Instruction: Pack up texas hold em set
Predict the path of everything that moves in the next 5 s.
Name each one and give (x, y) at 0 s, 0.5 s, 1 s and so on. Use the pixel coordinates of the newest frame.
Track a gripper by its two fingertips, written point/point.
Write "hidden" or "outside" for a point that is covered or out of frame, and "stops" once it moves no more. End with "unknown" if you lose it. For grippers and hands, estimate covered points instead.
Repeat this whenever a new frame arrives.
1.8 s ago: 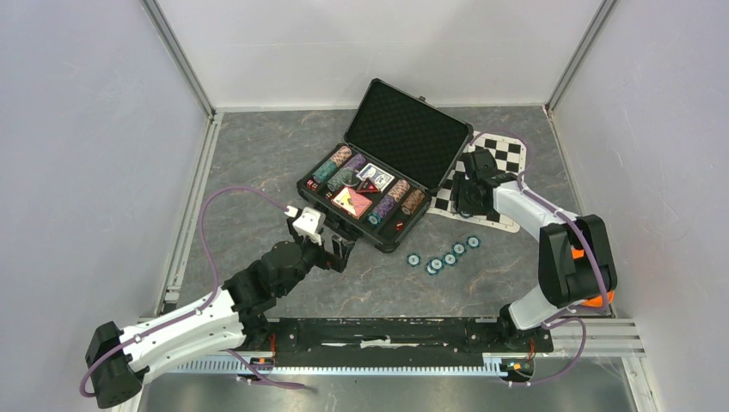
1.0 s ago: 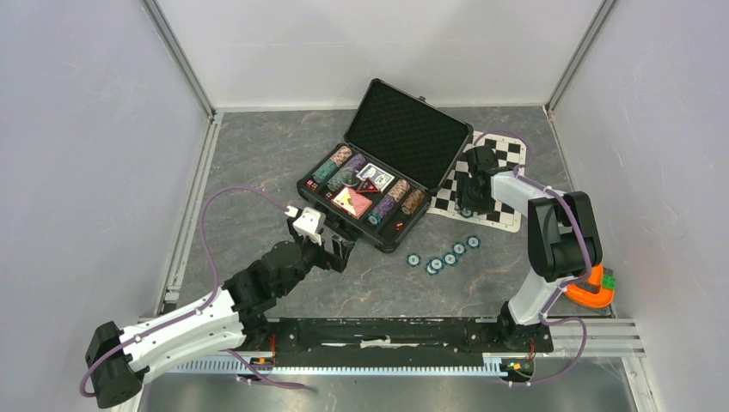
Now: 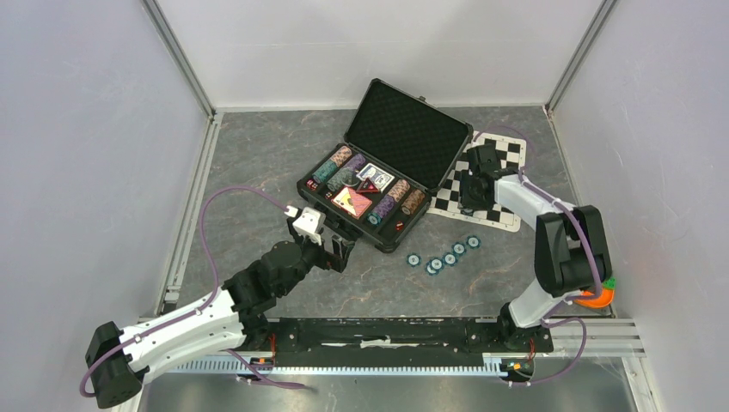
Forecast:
teal poker chip: (467, 209) hidden hidden (424, 230) (419, 232) (415, 235) (413, 236) (413, 236) (412, 236) (401, 232) (385, 228)
left gripper: (354, 242)/(342, 271) (362, 234)/(350, 261) (370, 226)/(359, 251) (385, 202)/(381, 233) (393, 208)/(389, 231) (401, 216)/(398, 230) (405, 221)/(402, 232) (407, 225)/(404, 234) (409, 230)/(407, 237) (400, 228)/(397, 235) (385, 224)/(383, 232)
right gripper: (461, 208)/(474, 212) (447, 217)/(457, 225) (432, 226)/(440, 239) (421, 232)/(431, 245) (416, 235)/(428, 246) (411, 238)/(425, 248) (410, 240)/(424, 250) (409, 240)/(424, 251) (409, 241)/(425, 253) (413, 238)/(428, 256) (420, 233)/(433, 256)

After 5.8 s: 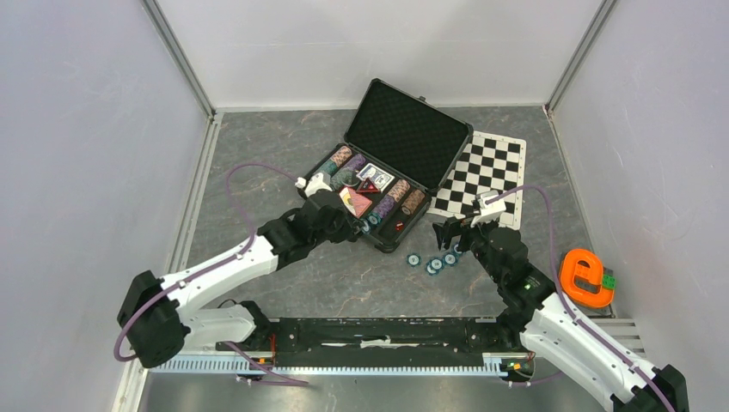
left gripper: (364, 222)/(360, 231) (370, 215)/(366, 225) (372, 213)/(368, 222) (373, 211)/(368, 223) (375, 209)/(368, 224) (375, 209)/(366, 231) (369, 236)/(356, 260) (364, 257)/(343, 279) stops
right gripper: (434, 225)/(441, 249) (433, 225)/(440, 249) (432, 225)/(440, 250) (431, 226)/(439, 250) (431, 228)/(439, 251) (442, 213)/(446, 245) (461, 216)/(461, 246) (461, 221)/(461, 248) (459, 227)/(461, 247) (462, 231)/(472, 245) (464, 233)/(479, 243)

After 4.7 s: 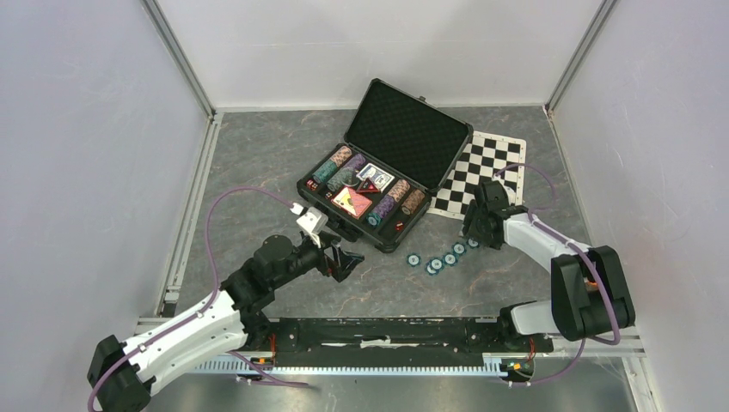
teal poker chip: (473, 241) (473, 241) (473, 241) (473, 244) (471, 244) (465, 234) hidden (419, 378) stops
left gripper: (363, 257)/(339, 281) (363, 257)/(341, 281) (363, 257)/(341, 281) (363, 257)/(341, 281) (366, 251)/(346, 274) (384, 229)/(370, 250) (404, 214)/(394, 233) (386, 228)/(379, 248) (374, 255)/(358, 272) (367, 260)/(349, 279) (367, 262)/(345, 283)
right gripper: (464, 233)/(477, 245) (465, 232)/(480, 242) (464, 233)/(480, 242) (465, 236)/(480, 245) (466, 237)/(477, 245) (450, 227)/(458, 236) (428, 226)/(435, 241) (422, 231)/(431, 259) (431, 233)/(441, 263) (445, 231)/(451, 258) (452, 215)/(457, 241)

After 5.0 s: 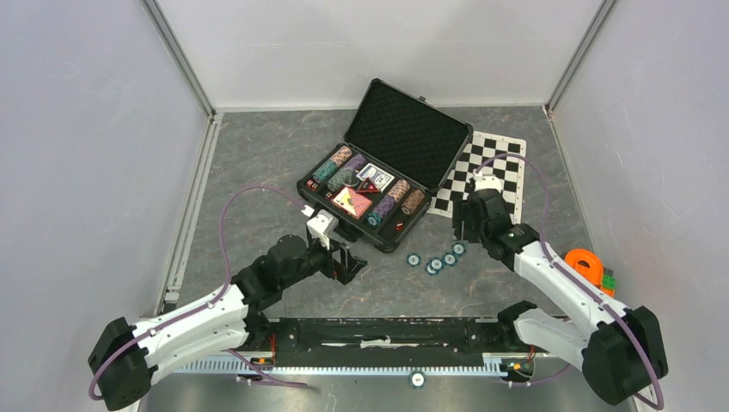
right gripper: (453, 214)/(458, 240) (443, 221)/(449, 250) (445, 226)/(452, 249) (446, 238)/(460, 251) (454, 242)/(467, 250) stops

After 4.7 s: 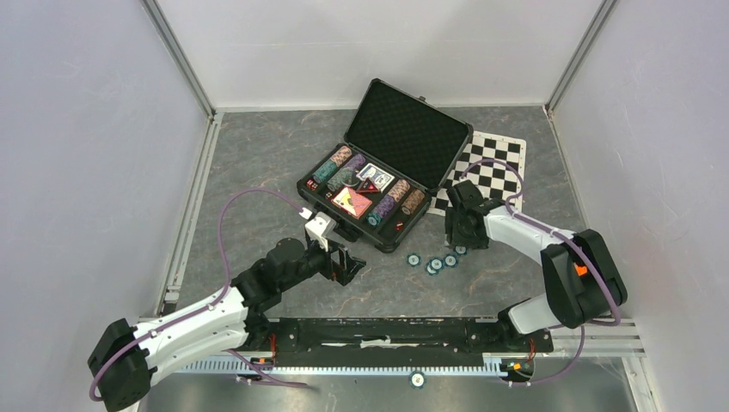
teal poker chip: (460, 249) (462, 251) (464, 248) (465, 245) hidden hidden hidden hidden (543, 252) stops
left gripper: (366, 263)/(345, 285) (366, 263)/(345, 285) (366, 263)/(345, 285) (366, 263)/(345, 285) (369, 255)/(351, 275) (371, 248)/(353, 269) (369, 257)/(349, 276) (369, 262)/(347, 283) stops
right gripper: (448, 239)/(468, 247) (452, 243)/(470, 248) (456, 242)/(470, 246) (457, 239)/(470, 244) (452, 236)/(463, 241) (461, 234)/(469, 240) (494, 233)/(506, 239) (519, 232)/(533, 244) (535, 231)/(551, 247) (533, 234)/(550, 252) (531, 234)/(550, 256)

